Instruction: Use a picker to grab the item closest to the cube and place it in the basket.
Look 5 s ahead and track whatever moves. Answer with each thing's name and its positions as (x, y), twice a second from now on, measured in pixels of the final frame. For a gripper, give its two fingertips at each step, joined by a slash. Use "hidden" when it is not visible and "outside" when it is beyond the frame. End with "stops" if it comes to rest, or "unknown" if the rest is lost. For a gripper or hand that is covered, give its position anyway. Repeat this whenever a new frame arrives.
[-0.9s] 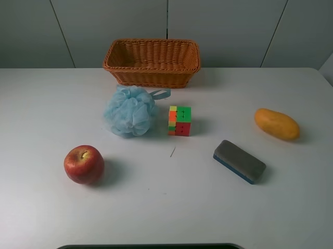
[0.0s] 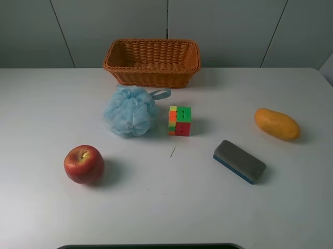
light blue bath pouf: (132, 110) (132, 110) (132, 110) (132, 110) (135, 113) (137, 84) (139, 34) (141, 15) (144, 45) (143, 55) (142, 55)
black robot gripper: outside outside (87, 42)/(83, 32) (116, 84)/(117, 70) (138, 113)/(141, 100) outside outside outside (153, 48)/(154, 39) (147, 47)/(156, 39) outside

